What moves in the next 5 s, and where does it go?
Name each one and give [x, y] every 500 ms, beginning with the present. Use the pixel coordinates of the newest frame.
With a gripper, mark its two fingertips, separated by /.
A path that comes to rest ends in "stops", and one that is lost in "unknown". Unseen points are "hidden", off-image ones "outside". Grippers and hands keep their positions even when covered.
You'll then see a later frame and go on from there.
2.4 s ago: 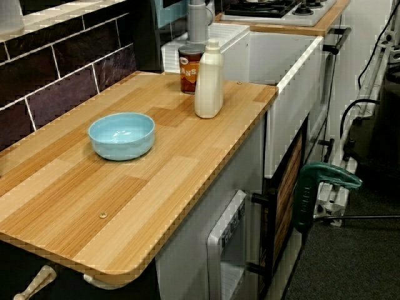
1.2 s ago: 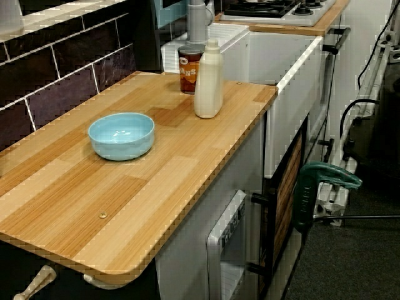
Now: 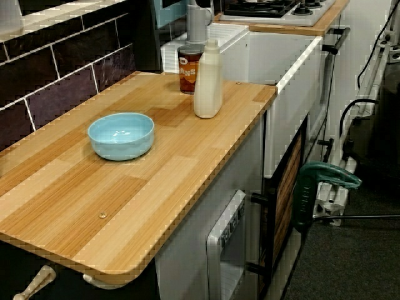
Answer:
white plastic milk bottle: [209, 81] [209, 81] [209, 81] [209, 81] [209, 81] [210, 81] [210, 82] [212, 81] [218, 79] [218, 61] [206, 37]
black robot gripper: [154, 4]/[203, 7] [157, 1]/[206, 4] [157, 1]/[206, 4] [177, 19]/[223, 21] [186, 33]/[231, 34] [190, 47]/[234, 48] [193, 62]/[235, 61] [196, 73]/[235, 72] [203, 70]/[236, 67] [202, 52]/[234, 48] [191, 27]/[223, 23]

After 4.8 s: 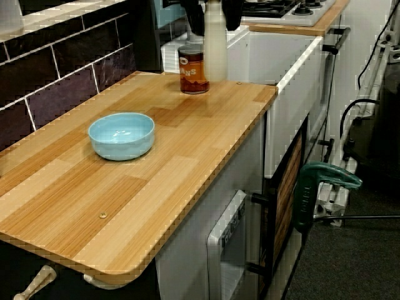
white plastic milk bottle: [216, 44] [191, 28] [172, 21] [162, 28] [137, 34] [111, 40] [92, 44] [73, 49] [74, 52] [80, 55] [83, 60]
black robot gripper: [199, 35]/[232, 30] [179, 14]/[210, 12] [164, 3]/[195, 5] [155, 7]/[188, 12] [132, 11]/[165, 19] [107, 15]/[140, 25] [90, 19]/[123, 33] [73, 24]/[107, 41] [77, 27]/[108, 48] [85, 30]/[113, 54] [91, 36]/[116, 62]

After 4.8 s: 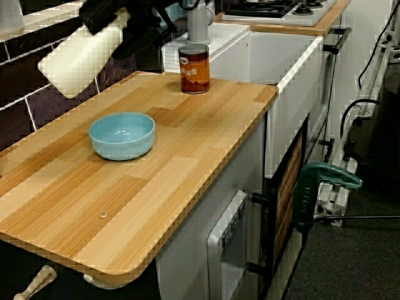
white plastic milk bottle: [83, 57] [83, 65] [83, 74] [82, 83] [81, 94] [83, 86] [85, 79] [88, 62] [96, 44] [102, 36] [112, 33]
black robot gripper: [91, 32]/[116, 58] [92, 42]/[116, 68] [93, 52]/[116, 78] [94, 61]/[115, 89] [94, 72]/[114, 100] [94, 64]/[116, 91] [94, 57]/[118, 82] [95, 40]/[121, 61] [99, 20]/[130, 36] [96, 14]/[129, 20] [99, 13]/[132, 13]

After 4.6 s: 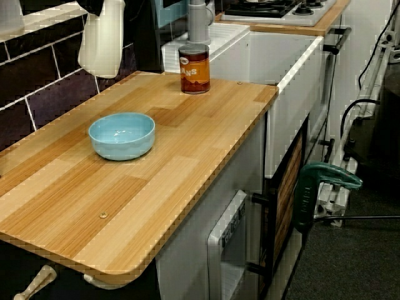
white plastic milk bottle: [103, 36] [114, 32] [129, 33] [152, 42] [175, 50] [175, 59] [175, 68] [176, 76] [177, 84] stops
black robot gripper: [94, 14]/[127, 17] [101, 13]/[133, 12] [114, 17]/[146, 13] [138, 29]/[169, 24] [162, 40]/[191, 34] [164, 49]/[192, 45] [165, 59]/[192, 54] [165, 68]/[192, 63] [166, 77]/[192, 71] [163, 73]/[192, 64] [161, 69]/[192, 57]

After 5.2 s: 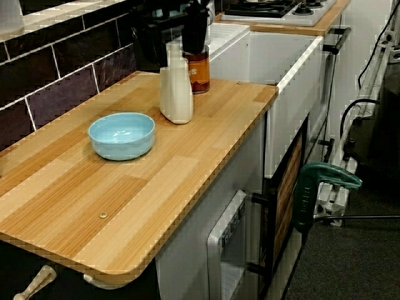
light blue bowl: [122, 136] [122, 136] [122, 136] [122, 136] [122, 136] [122, 136] [122, 136] [127, 136] [124, 113] [118, 85] [119, 59]
black robot gripper: [160, 67]/[193, 54] [128, 82]/[159, 70] [96, 98]/[126, 87] [84, 116]/[114, 104] [85, 137]/[117, 121] [88, 155]/[119, 136] [95, 164]/[120, 143] [104, 163]/[117, 150] [99, 137]/[110, 128] [92, 106]/[102, 98] [92, 79]/[103, 71]

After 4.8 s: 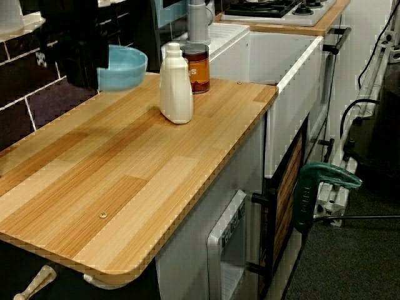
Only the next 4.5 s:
light blue bowl: [114, 67] [126, 46] [139, 25] [163, 17] [194, 18] [226, 19] [258, 32] [249, 44] [240, 56] [233, 66]
black robot gripper: [87, 88]/[98, 81] [99, 64]/[110, 58] [111, 40]/[122, 35] [136, 31]/[146, 26] [168, 33]/[178, 28] [200, 34]/[209, 29] [232, 47]/[241, 42] [225, 58]/[233, 53] [218, 70]/[226, 65] [212, 79]/[221, 74]

